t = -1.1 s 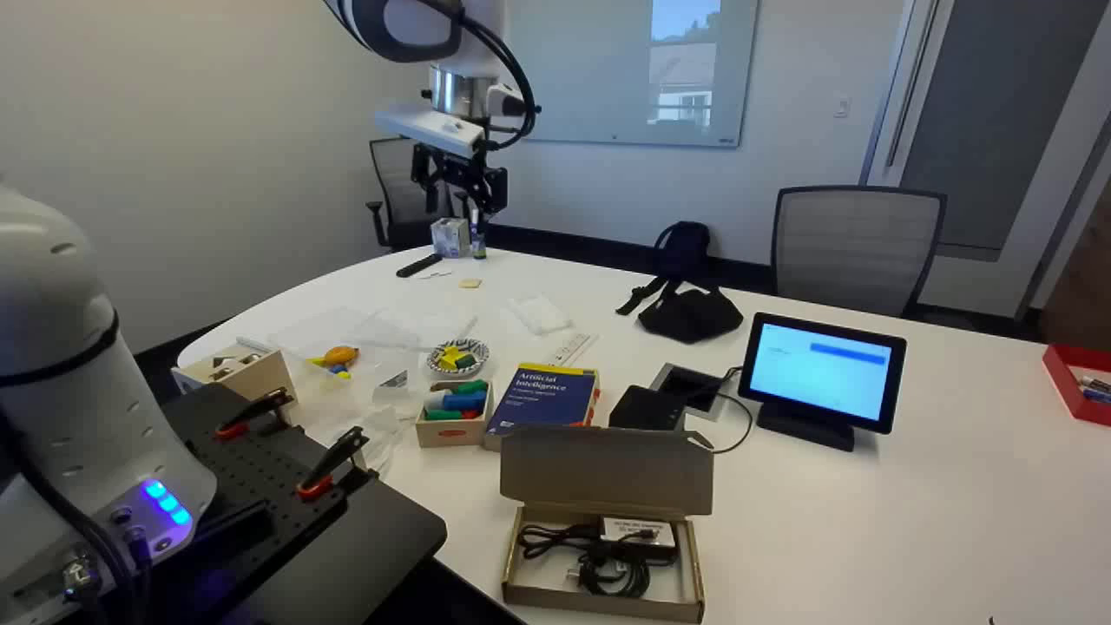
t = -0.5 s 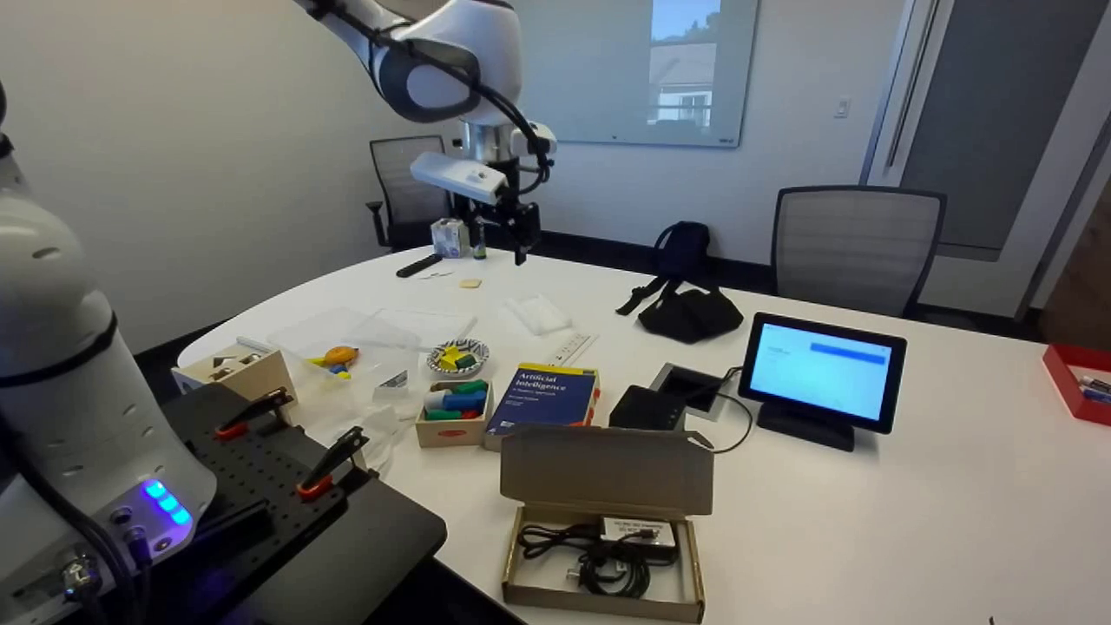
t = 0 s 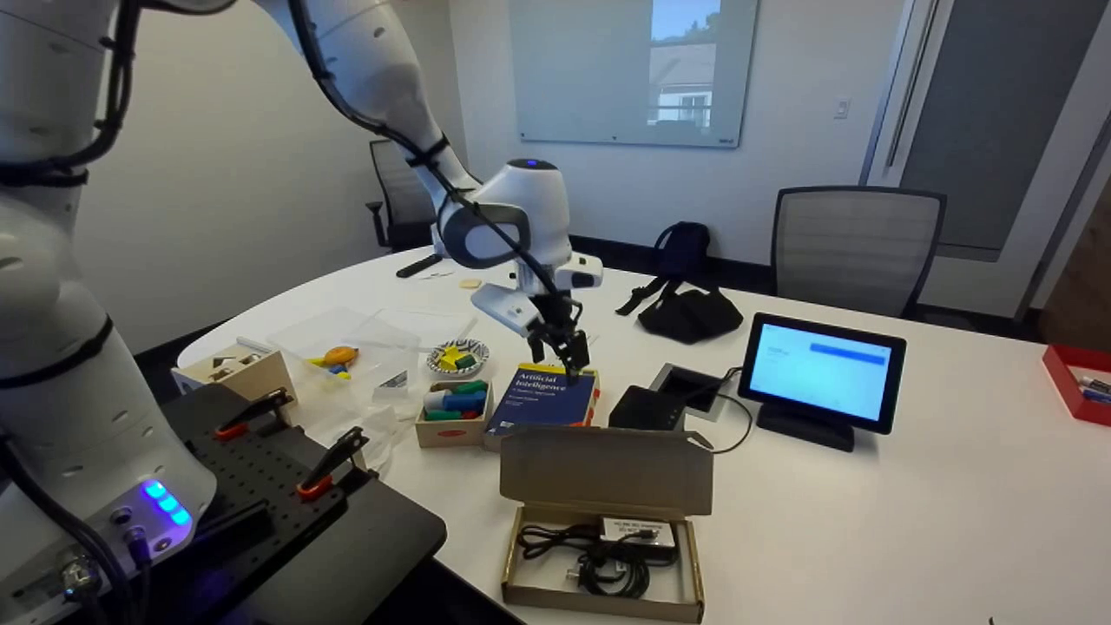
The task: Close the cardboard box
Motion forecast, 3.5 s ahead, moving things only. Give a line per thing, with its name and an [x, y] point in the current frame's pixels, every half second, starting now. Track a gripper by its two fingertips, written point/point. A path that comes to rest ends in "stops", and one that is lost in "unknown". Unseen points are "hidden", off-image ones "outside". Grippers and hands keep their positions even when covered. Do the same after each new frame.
brown cardboard box: [606, 526] [617, 530] [622, 545] [626, 562] [628, 573] [621, 550] [615, 526] [611, 514]
gripper: [573, 382]/[541, 362] [618, 439]/[590, 418] [616, 481]/[586, 462] [604, 551]/[576, 529] [608, 598]/[592, 562] [614, 604]/[611, 559] [608, 563]/[605, 521] [565, 479]/[549, 448]

